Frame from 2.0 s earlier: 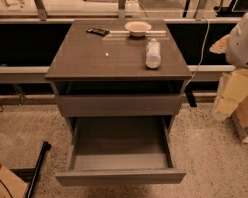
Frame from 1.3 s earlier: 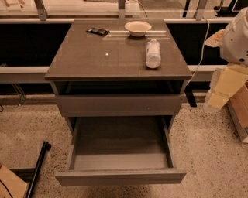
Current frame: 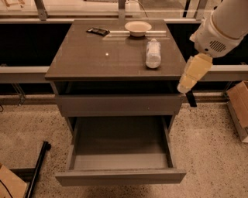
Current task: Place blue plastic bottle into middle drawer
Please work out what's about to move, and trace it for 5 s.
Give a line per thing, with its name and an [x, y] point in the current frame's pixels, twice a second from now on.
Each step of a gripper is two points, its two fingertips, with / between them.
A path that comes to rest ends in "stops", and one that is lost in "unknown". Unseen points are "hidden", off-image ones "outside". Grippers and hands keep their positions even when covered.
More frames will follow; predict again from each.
clear plastic bottle with blue label: [153, 54] [153, 54] [153, 54] [153, 54] [153, 54] [153, 54] [153, 54] [149, 51] [146, 46] [144, 40] [143, 36]
robot gripper with yellow fingers: [181, 91]/[180, 85] [168, 77]/[168, 72] [157, 68]/[158, 63] [150, 64]/[152, 59] [148, 63]/[150, 58] [140, 60]/[142, 55] [133, 59]/[136, 54] [134, 58]/[138, 51] [136, 53]/[142, 47] [137, 48]/[142, 42] [139, 46]/[145, 39]

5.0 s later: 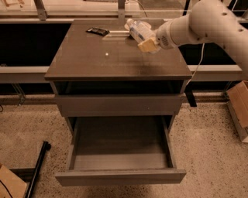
clear plastic bottle with blue label: [143, 36] [146, 47] [148, 59] [146, 66] [138, 63] [136, 71] [139, 92] [148, 106] [151, 109] [146, 116] [142, 123]
robot gripper with yellow fingers: [139, 46]/[145, 39] [146, 59]/[151, 46] [153, 70]/[156, 55] [155, 76]/[156, 61] [147, 74]/[148, 56] [146, 83]/[145, 64] [151, 102]/[148, 83] [158, 115]/[156, 98] [160, 119]/[158, 102] [156, 126]/[153, 108] [152, 133]/[150, 115]

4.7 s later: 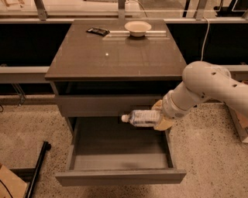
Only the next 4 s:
clear plastic bottle with blue label: [144, 118] [141, 125] [138, 129] [135, 133] [132, 138] [131, 143] [130, 147] [129, 151] [129, 155]
robot gripper with yellow fingers: [154, 128]/[151, 111] [150, 135]/[149, 118] [147, 140]/[146, 122] [144, 143]/[143, 126] [141, 148]/[140, 131] [139, 153]/[139, 137] [137, 157]/[138, 142] [136, 161]/[137, 146] [135, 166]/[136, 148]

